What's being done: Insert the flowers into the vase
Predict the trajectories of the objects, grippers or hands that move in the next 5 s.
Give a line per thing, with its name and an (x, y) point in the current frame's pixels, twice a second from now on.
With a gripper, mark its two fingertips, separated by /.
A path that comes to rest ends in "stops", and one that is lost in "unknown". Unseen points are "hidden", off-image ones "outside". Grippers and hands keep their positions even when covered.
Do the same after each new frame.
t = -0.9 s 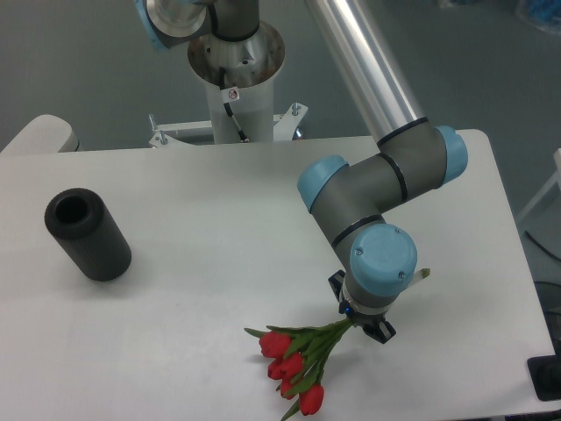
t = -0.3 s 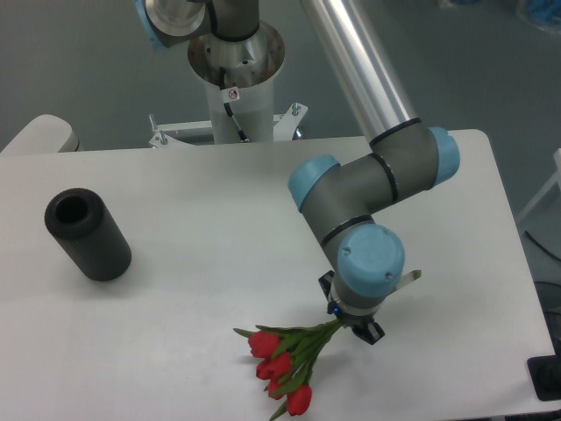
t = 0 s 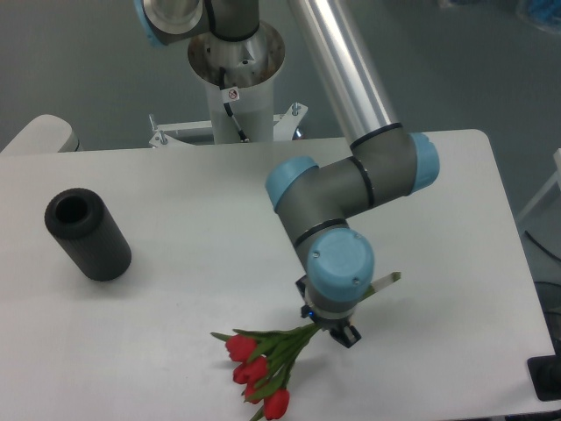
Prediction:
red tulip bouquet: (284, 353) (228, 361) (151, 354) (91, 290) (31, 225) (6, 173) (7, 158) (7, 157) (7, 165) (11, 173) (18, 193)
gripper: (323, 323)/(321, 320) (270, 326)/(268, 324) (201, 333)/(199, 331) (94, 322)/(93, 320) (22, 254)/(21, 252) outside (4, 171)/(3, 167) (10, 173)/(8, 165) (21, 188)/(19, 174) (32, 201)/(31, 186) (42, 205)/(40, 186)

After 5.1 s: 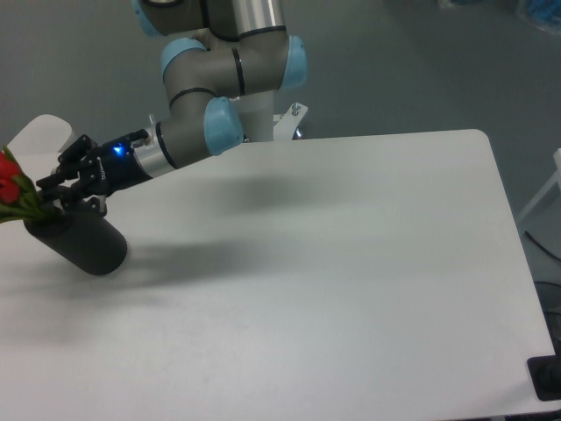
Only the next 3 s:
red tulip bouquet: (19, 198) (30, 188) (42, 186) stops
gripper: (42, 206)/(40, 186) (65, 215)/(60, 190) (124, 231)/(110, 197) (214, 249)/(183, 207) (332, 282)/(297, 247) (397, 318)/(360, 280) (408, 337)/(379, 294)

